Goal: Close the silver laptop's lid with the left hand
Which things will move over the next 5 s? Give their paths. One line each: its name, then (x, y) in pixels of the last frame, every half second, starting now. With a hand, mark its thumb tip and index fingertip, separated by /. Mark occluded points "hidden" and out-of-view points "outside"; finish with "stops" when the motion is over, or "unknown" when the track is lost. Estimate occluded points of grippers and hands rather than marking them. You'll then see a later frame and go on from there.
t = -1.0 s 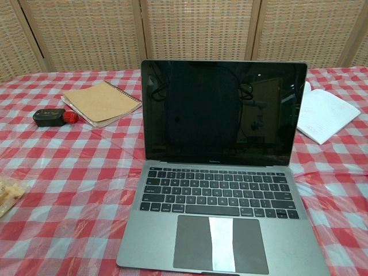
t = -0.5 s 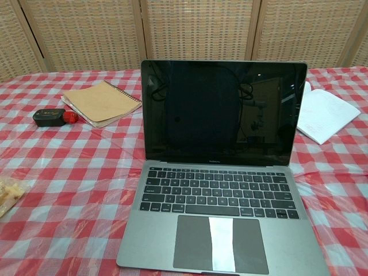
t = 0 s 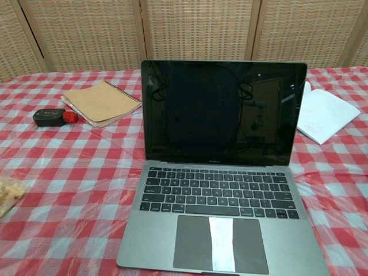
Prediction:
silver laptop: (223, 170) (223, 170) (223, 170) (223, 170) (223, 170) (223, 170) (223, 170) (223, 170) (223, 172) (223, 180) (224, 194)
five-fingered robot hand: outside outside outside (64, 16)/(108, 17) (140, 12)/(175, 24) (184, 25)/(211, 41) (209, 37)/(231, 59) (221, 39)/(237, 67) (224, 39)/(238, 74) (218, 57)/(233, 94) (209, 80)/(225, 120)

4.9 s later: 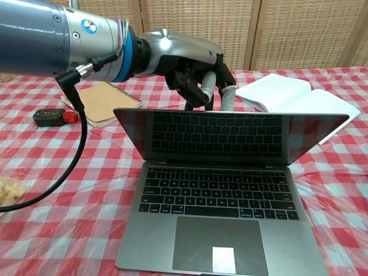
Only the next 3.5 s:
silver laptop: (224, 190) (223, 209) (224, 217) (223, 219) stops
five-fingered robot hand: (211, 74)/(227, 114) (201, 104)/(217, 147) (193, 141)/(206, 187) (189, 169)/(200, 214) (182, 186)/(193, 228) (182, 166)/(207, 193) (124, 130)/(155, 74) outside

